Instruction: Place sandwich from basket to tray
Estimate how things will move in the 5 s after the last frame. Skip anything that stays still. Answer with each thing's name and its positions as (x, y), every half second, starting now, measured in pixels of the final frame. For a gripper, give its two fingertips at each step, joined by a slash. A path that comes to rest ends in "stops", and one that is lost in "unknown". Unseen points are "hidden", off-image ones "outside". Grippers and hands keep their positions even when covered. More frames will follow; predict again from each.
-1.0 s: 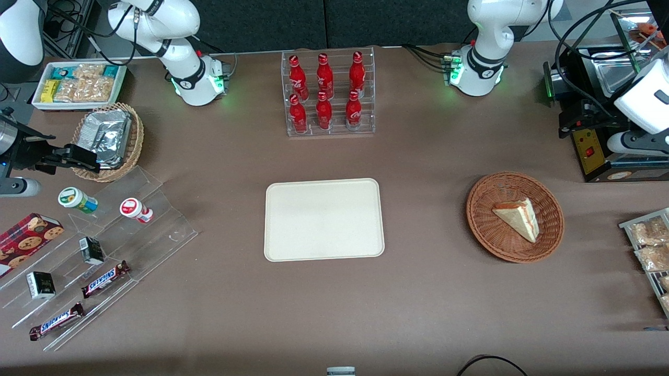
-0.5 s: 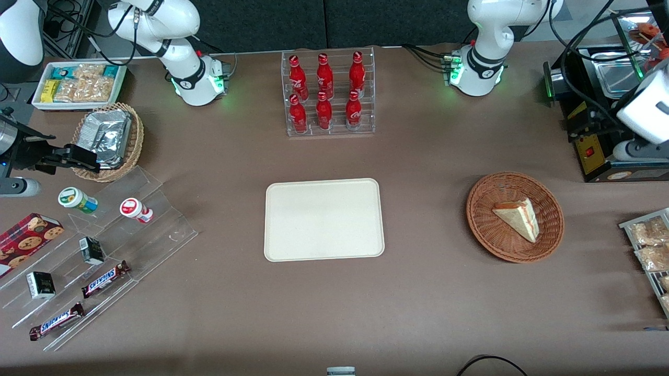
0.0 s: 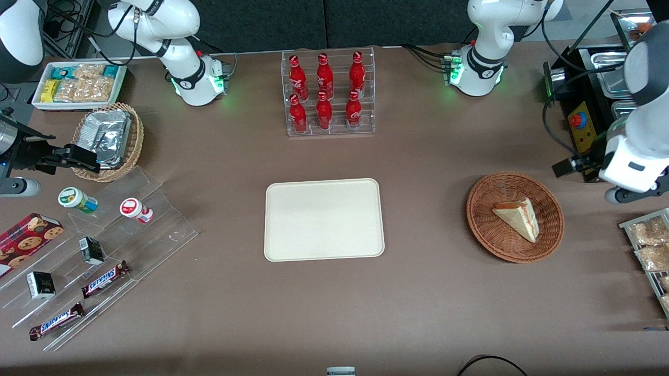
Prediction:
triangular sandwich: (520, 218) (520, 218) (520, 218) (519, 219) (519, 220) (519, 221) (525, 217) (544, 200) (537, 180) (487, 171) (439, 190)
gripper: (559, 172)/(599, 159) (540, 199)/(569, 181) (528, 209)/(549, 191) (518, 216)/(535, 198) (511, 220)/(527, 202) (511, 217)/(520, 207) (517, 212)/(521, 208) (544, 191)/(548, 187) (539, 169)/(545, 165) (479, 151)/(487, 149) (418, 160)/(426, 159)

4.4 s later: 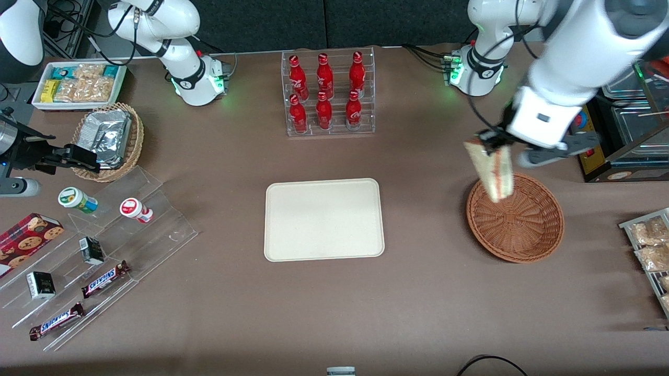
triangular sandwich: (492, 169) (444, 188) (397, 207) (362, 221) (349, 227) (341, 227) stops
gripper: (487, 152)/(495, 150) (424, 158)/(432, 158) (376, 178)/(383, 177) (353, 203)/(360, 202) (342, 210)/(349, 209) (337, 210)/(343, 210) (330, 209)/(346, 210) (331, 210)/(361, 209) (358, 207)/(391, 197) (391, 199)/(426, 186) (467, 169)/(509, 161)

